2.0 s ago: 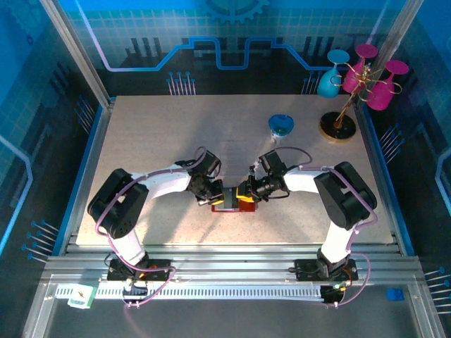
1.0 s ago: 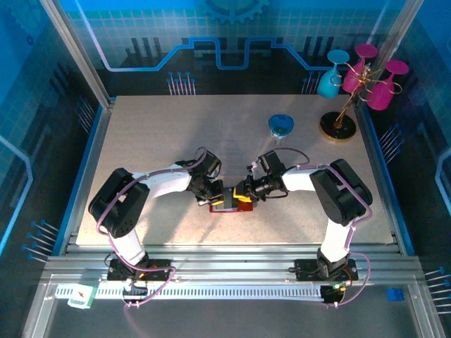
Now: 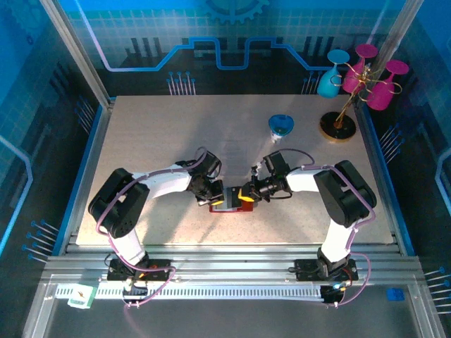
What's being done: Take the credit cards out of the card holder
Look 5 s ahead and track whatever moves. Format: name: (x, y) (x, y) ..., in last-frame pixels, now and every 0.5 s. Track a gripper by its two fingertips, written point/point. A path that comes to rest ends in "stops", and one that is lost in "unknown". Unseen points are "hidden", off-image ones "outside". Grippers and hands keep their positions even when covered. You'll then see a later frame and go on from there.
black credit card: (235, 197) (241, 196) (243, 191) (244, 183) (246, 177) (247, 169) (237, 161) (237, 157) (236, 162) (235, 168) (235, 170)
robot's left gripper: (220, 202)/(221, 202) (218, 202)/(221, 201) (210, 200)/(219, 196) (210, 203)/(219, 200) (212, 204)/(222, 201) (201, 193)/(210, 188) (192, 191)/(200, 185) stops
robot's right gripper: (240, 197)/(241, 197) (246, 194)/(247, 195) (247, 190)/(248, 190) (248, 182)/(249, 182) (251, 177)/(251, 177) (250, 168)/(250, 168) (240, 159)/(240, 159) (239, 154)/(239, 154) (238, 160)/(238, 160) (237, 167)/(237, 166) (237, 165)/(237, 160)

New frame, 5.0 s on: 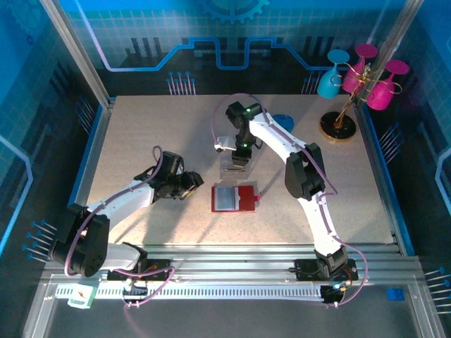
robot's left gripper: (193, 190)/(201, 184) (193, 190)/(201, 184) (193, 190)/(201, 184) (193, 190)/(201, 183) (193, 190)/(201, 183) (193, 190)/(201, 183) (193, 190)/(201, 183) (193, 190)/(201, 183) (196, 192)/(204, 185) (206, 197)/(214, 192) (210, 195)/(215, 192)
robot's right gripper: (237, 165)/(237, 160) (236, 168)/(236, 159) (235, 169)/(236, 160) (235, 170)/(236, 160) (234, 167)/(235, 160) (234, 162)/(235, 159) (234, 160)/(234, 155) (235, 162)/(236, 156) (234, 157)/(235, 150) (229, 176)/(233, 169) (225, 192)/(228, 191)

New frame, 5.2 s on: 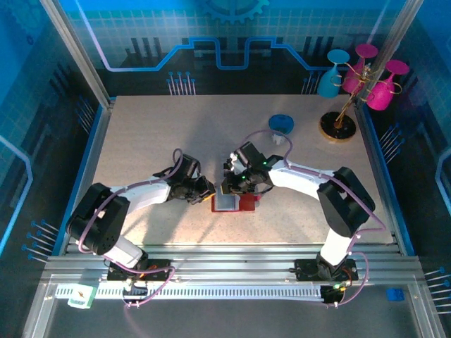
robot's left gripper: (212, 195)/(214, 193) (214, 197)/(214, 196) (213, 199)/(213, 198) (212, 199)/(213, 199) (211, 197)/(215, 194) (217, 196)/(222, 192) (216, 196)/(222, 193) (216, 197)/(222, 193) (216, 196)/(222, 193) (218, 197)/(224, 194) (221, 197)/(225, 194)
robot's right gripper: (223, 193)/(225, 193) (223, 198)/(227, 198) (223, 197)/(228, 199) (226, 198)/(231, 200) stops

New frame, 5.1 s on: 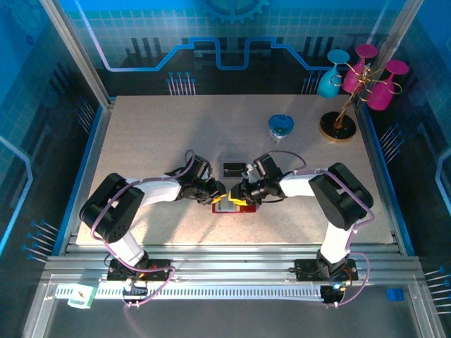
robot's left gripper: (222, 197)/(225, 195) (223, 197)/(227, 194) (230, 191)/(235, 188) (247, 192)/(254, 188) (244, 190)/(254, 185) (225, 192)/(229, 189) (224, 195)/(226, 195) (223, 198)/(224, 197) stops
robot's right gripper: (230, 199)/(234, 201) (231, 190)/(235, 192) (242, 180)/(247, 182) (255, 176)/(260, 178) (251, 182)/(256, 184) (237, 195)/(241, 196) (231, 199)/(233, 200) (229, 197)/(232, 198) (229, 198)/(234, 200) stops

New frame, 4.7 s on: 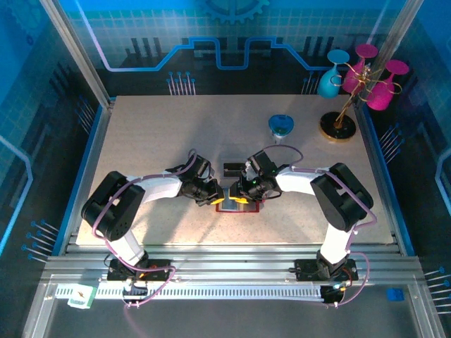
blue credit card: (230, 199) (231, 199) (234, 199) (234, 199) (234, 199) (234, 199) (234, 199) (234, 199) (237, 198) (243, 194) (247, 184)
robot's right gripper: (230, 197)/(236, 200) (231, 197)/(237, 200) (233, 195)/(240, 198) (239, 191)/(245, 195) (238, 195)/(243, 198) (239, 197)/(242, 199) (239, 197)/(241, 199) (239, 198)/(240, 198) (242, 197)/(242, 197) (248, 194)/(248, 194) (251, 183)/(251, 183)

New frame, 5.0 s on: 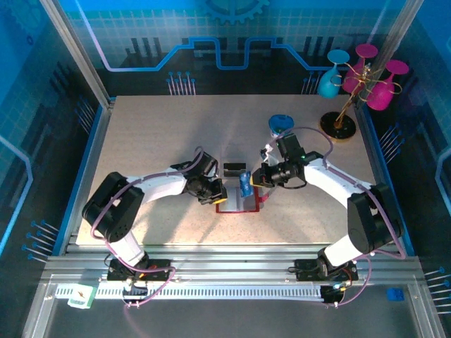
blue credit card: (247, 184) (250, 168) (245, 158) (235, 151) (235, 154) stops
robot's left gripper: (223, 200)/(225, 199) (217, 195)/(220, 194) (209, 195)/(213, 193) (207, 192)/(211, 190) (205, 194)/(209, 192) (206, 194)/(209, 193) (206, 195)/(209, 193) stops
robot's right gripper: (252, 183)/(252, 183) (255, 167)/(255, 167) (249, 157)/(249, 157) (239, 149)/(239, 149) (237, 152)/(237, 152) (237, 160)/(237, 153) (234, 154)/(235, 144) (234, 161)/(236, 150) (235, 155)/(237, 143) (232, 152)/(235, 140) (233, 150)/(236, 138)

